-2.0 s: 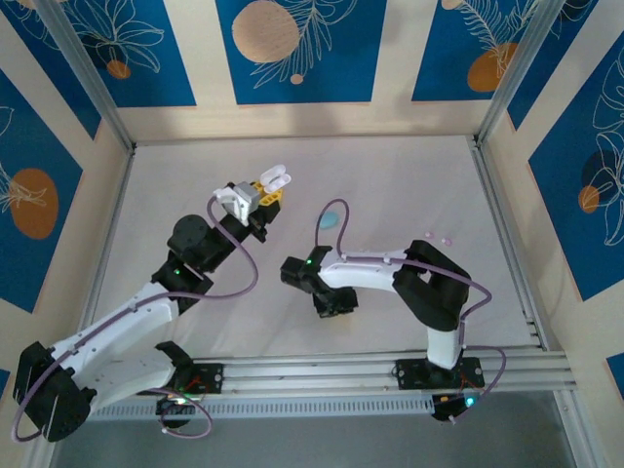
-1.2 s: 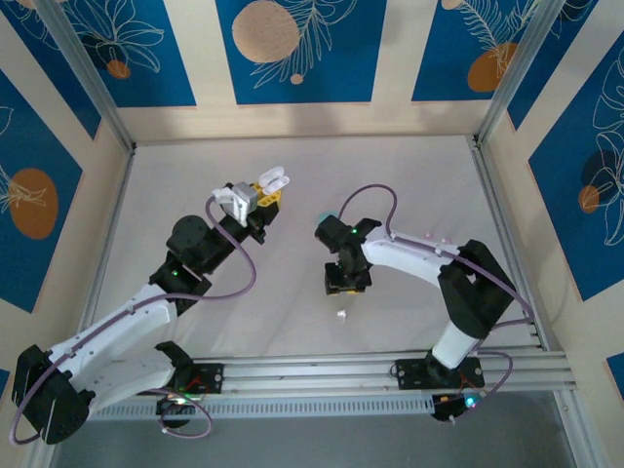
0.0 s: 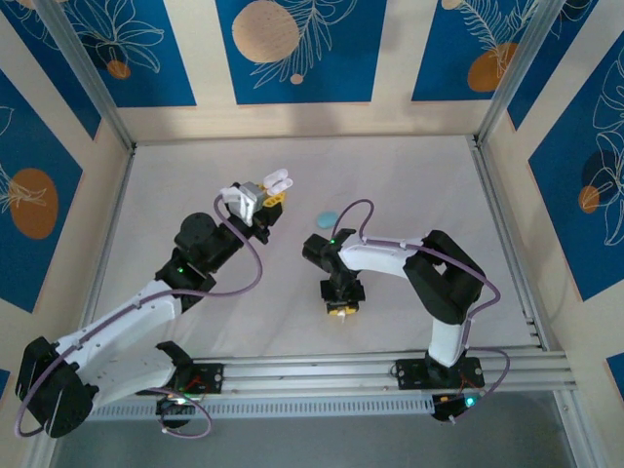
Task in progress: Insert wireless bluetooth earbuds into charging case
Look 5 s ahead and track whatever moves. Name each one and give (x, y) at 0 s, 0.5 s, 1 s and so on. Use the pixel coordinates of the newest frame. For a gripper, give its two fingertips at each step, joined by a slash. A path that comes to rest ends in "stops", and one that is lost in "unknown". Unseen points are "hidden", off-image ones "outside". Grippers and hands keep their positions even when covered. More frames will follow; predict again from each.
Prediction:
white charging case: (278, 183) (283, 186) (311, 197) (314, 197) (317, 198) (319, 197) (318, 195) stops
white earbud: (342, 316) (348, 297) hidden hidden hidden hidden hidden hidden hidden hidden hidden
robot's left gripper: (275, 188)/(281, 192) (281, 190)/(286, 195) (310, 200)/(314, 205) (321, 201)/(324, 207) (321, 201)/(324, 206) (321, 202)/(324, 207) (320, 199)/(324, 204) stops
robot's right gripper: (341, 304)/(351, 303) (349, 283)/(356, 283) (366, 198)/(374, 198) (348, 174)/(356, 173) (339, 175)/(347, 174) (338, 177)/(345, 175) (340, 177)/(348, 175) (339, 178)/(346, 175) (334, 185)/(343, 181) (329, 185)/(346, 179) (335, 176)/(353, 174)

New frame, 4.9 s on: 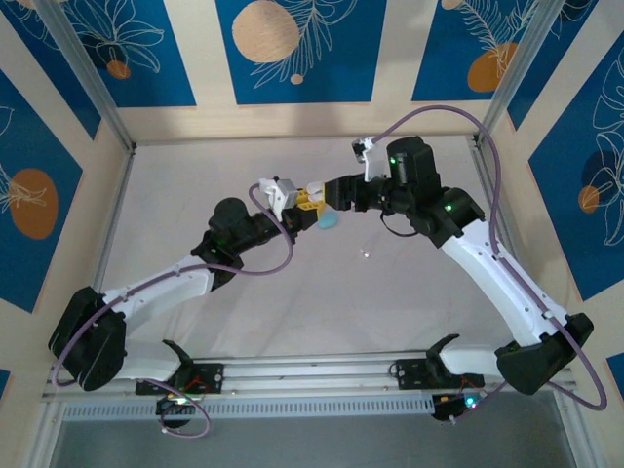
white charging case: (318, 192) (311, 186) (307, 186) (306, 186) (306, 186) (306, 186) (306, 186) (306, 186) (306, 186) (302, 185) (291, 182)
white earbud: hidden (305, 190) (303, 191) (302, 191) (302, 191) (302, 191) (302, 191) (302, 191) (302, 191) (298, 190) (287, 188)
white earbud: (365, 254) (365, 254) (365, 254) (365, 254) (362, 256) (361, 272) (369, 275) stops
robot's left gripper: (320, 196)/(324, 201) (310, 190)/(314, 195) (305, 190)/(310, 195) (304, 191)/(309, 196) stops
robot's right gripper: (332, 177)/(351, 175) (394, 178)/(408, 186) (372, 234)/(384, 238) (374, 244)/(385, 247) (369, 251)/(377, 251) (368, 265)/(376, 263) (379, 274)/(388, 273) (381, 272)/(390, 272) (373, 264)/(381, 264) (372, 270)/(381, 270) (370, 267)/(377, 266)

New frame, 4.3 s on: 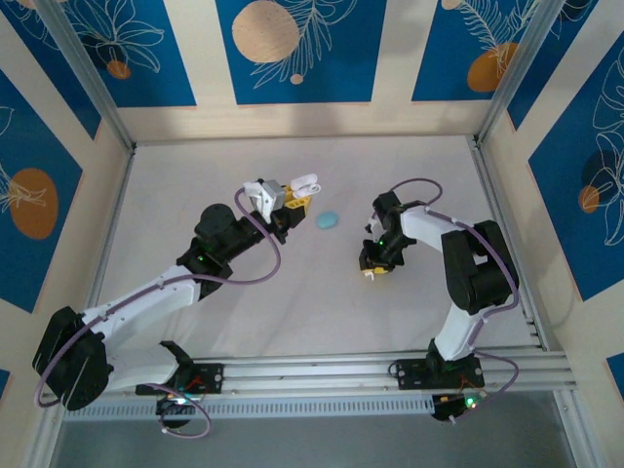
white charging case: (306, 186) (295, 183) (284, 181) (275, 179) (279, 181) (281, 182) stops
white earbud: (302, 191) (291, 189) (281, 186) (272, 185) (276, 186) (278, 188) stops
white earbud: (370, 274) (370, 277) (370, 281) (370, 284) (370, 284) (370, 285) (369, 287) (367, 287) (366, 287) (365, 287) (363, 279)
robot's left gripper: (303, 190)/(308, 196) (303, 190)/(308, 196) (280, 182)/(286, 187) (272, 183)/(279, 187) (277, 185)/(284, 190) stops
robot's right gripper: (372, 267)/(381, 267) (371, 269)/(379, 269) (366, 271)/(372, 269) (363, 260)/(375, 260) (362, 267)/(375, 268) (371, 281)/(384, 282) (366, 285)/(380, 285) (369, 275)/(383, 274) (367, 280)/(378, 278) (368, 279)/(379, 278) (369, 274)/(378, 274)

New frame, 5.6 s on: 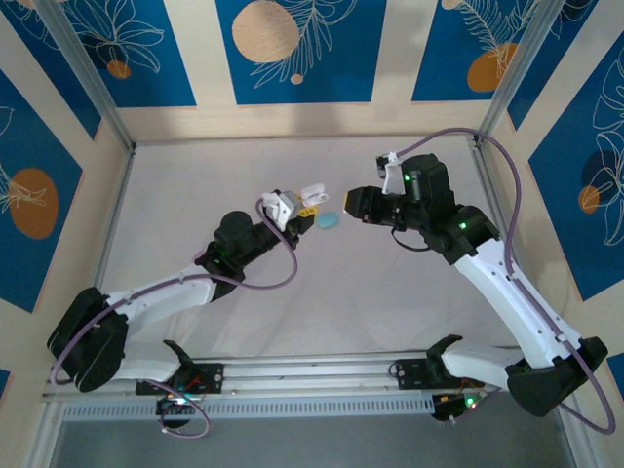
white charging case: (314, 196) (326, 198) (327, 198) (326, 196) (324, 193) (324, 192) (324, 192) (326, 196) (330, 204) (330, 207) (319, 218)
white earbud: (310, 201) hidden hidden hidden hidden hidden hidden hidden (326, 207) hidden hidden
robot's left gripper: (312, 199)/(317, 205) (324, 201)/(329, 207) (325, 200)/(330, 206) (325, 200)/(331, 206) (325, 198)/(330, 203) (324, 196)/(330, 202) (324, 195)/(330, 200) (325, 198)/(331, 204) (328, 206)/(332, 212) (327, 205)/(332, 212) (331, 217)/(336, 222)
robot's right gripper: (353, 190)/(361, 192) (333, 185)/(340, 186) (334, 184)/(341, 185) (328, 184)/(336, 185) (325, 185)/(336, 185) (324, 184)/(338, 185) (324, 181)/(340, 182) (331, 171)/(348, 172) (337, 170)/(354, 173) (343, 187)/(359, 188) (385, 197)/(400, 204)

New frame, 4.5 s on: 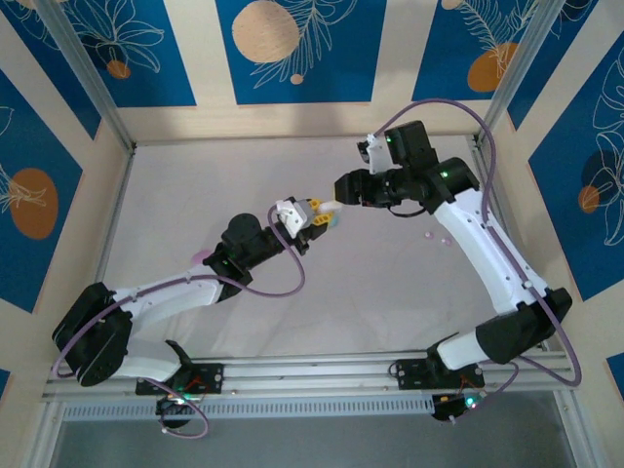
white charging case: (330, 207) (319, 218) (309, 230) (304, 236) (307, 234) (307, 234) (307, 234) (307, 234) (307, 234) hidden hidden
pink charging case: (203, 259) (203, 259) (203, 259) (203, 259) (203, 259) (203, 259) (203, 259) (203, 259) (219, 257) (281, 259) (309, 270)
robot's left gripper: (327, 205)/(332, 212) (330, 217)/(335, 221) (312, 239)/(316, 239) (303, 235)/(310, 232) (277, 231)/(298, 228) (197, 243)/(228, 235) (186, 259)/(215, 245) (190, 261)/(213, 249) (196, 259)/(213, 250) (274, 254)/(292, 253) (299, 267)/(318, 270)
robot's right gripper: (343, 187)/(359, 188) (385, 197)/(400, 204) (385, 213)/(399, 221) (384, 214)/(397, 223) (382, 213)/(396, 222) (378, 214)/(392, 223) (377, 214)/(391, 222) (377, 214)/(390, 222) (377, 214)/(391, 222) (379, 216)/(393, 224) (388, 225)/(403, 232)

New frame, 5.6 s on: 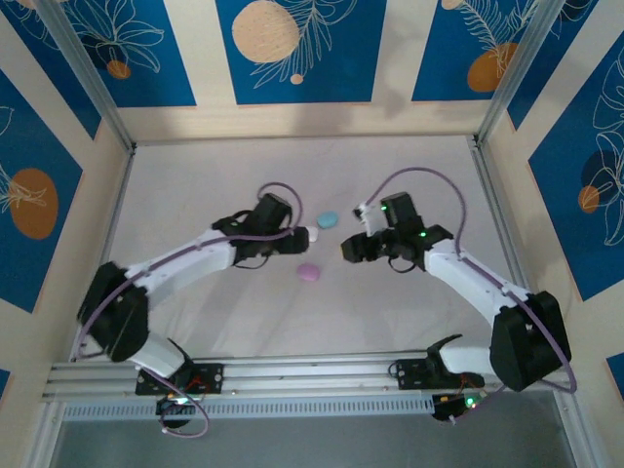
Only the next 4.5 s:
pink charging case: (308, 272) (308, 272) (307, 272) (303, 270) (302, 268) (301, 259) (320, 222) (320, 218) (327, 211) (331, 199)
robot's left gripper: (272, 240)/(301, 238) (227, 230)/(255, 223) (221, 226)/(250, 220) (221, 227)/(250, 221) (221, 227)/(251, 222) (234, 222)/(260, 220) (296, 204)/(313, 204) (316, 213)/(327, 213) (323, 206)/(327, 205) (326, 194)/(328, 191)
robot's right gripper: (349, 243)/(363, 238) (323, 276)/(328, 260) (316, 273)/(319, 259) (311, 271)/(313, 258) (311, 274)/(313, 260) (311, 259)/(314, 248) (327, 225)/(333, 213) (328, 218)/(335, 207) (336, 217)/(351, 198) (340, 202)/(355, 183)

